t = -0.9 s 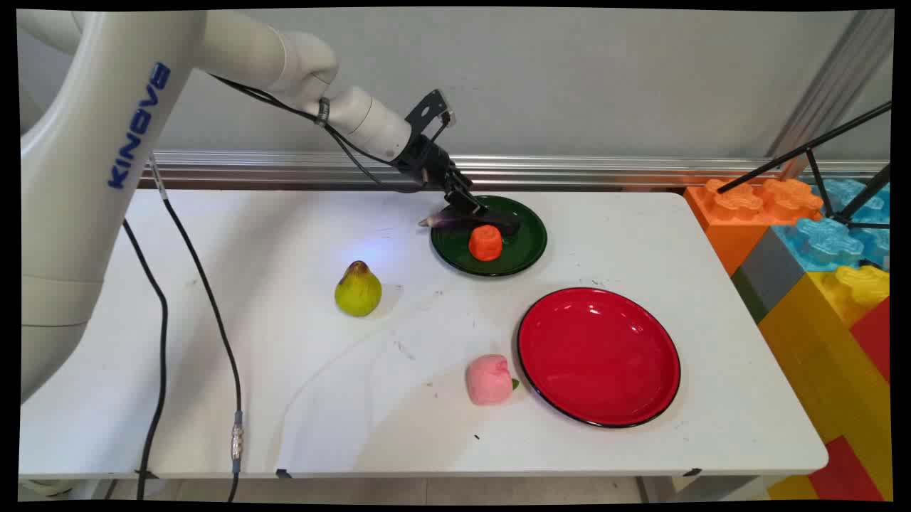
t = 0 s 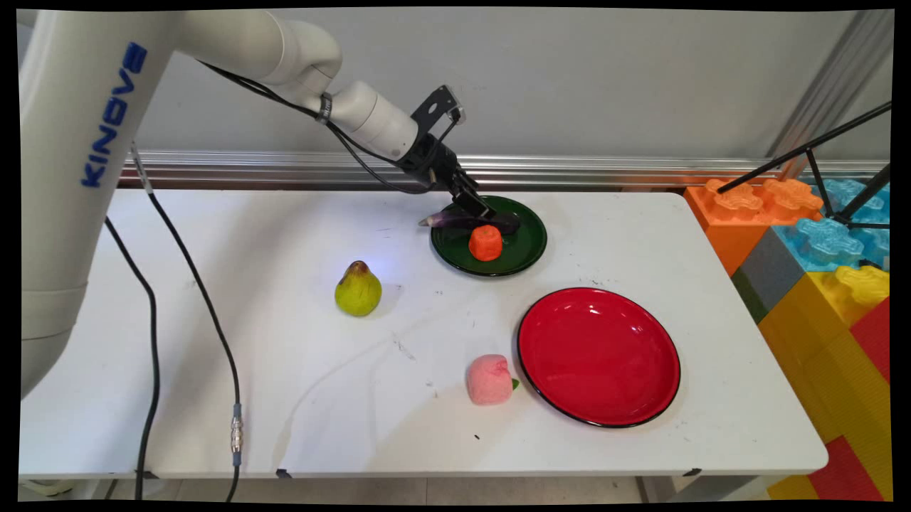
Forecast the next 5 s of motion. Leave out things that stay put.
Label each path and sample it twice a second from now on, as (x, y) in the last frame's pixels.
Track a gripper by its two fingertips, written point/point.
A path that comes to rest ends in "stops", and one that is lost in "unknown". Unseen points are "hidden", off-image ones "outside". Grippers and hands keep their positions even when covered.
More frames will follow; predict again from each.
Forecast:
orange toy fruit: (485, 243) (485, 243) (485, 243) (486, 243) (486, 243) (488, 243) (493, 242) (500, 235) (504, 227) (495, 245) (477, 278)
black robot gripper: (484, 218)/(488, 212) (491, 231)/(495, 223) (488, 240)/(492, 225) (490, 245)/(492, 227) (493, 250)/(491, 230) (494, 252)/(492, 231) (496, 248)/(495, 229) (501, 239)/(500, 222) (504, 230)/(500, 215) (490, 247)/(490, 230) (467, 280)/(475, 260)

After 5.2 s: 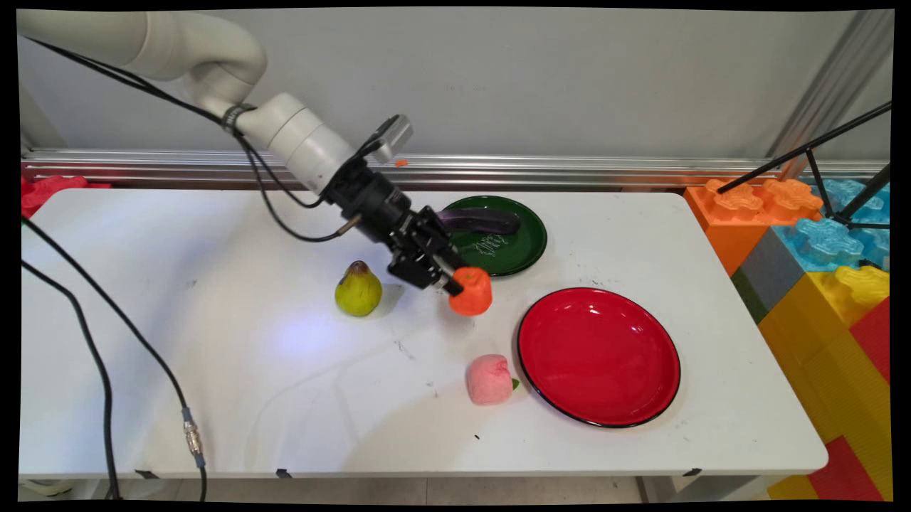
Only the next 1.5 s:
orange toy fruit: (470, 292) (443, 323) (417, 354) (410, 365)
black robot gripper: (458, 293)/(468, 272) (431, 325)/(443, 302) (403, 357)/(419, 333) (395, 369)/(412, 342)

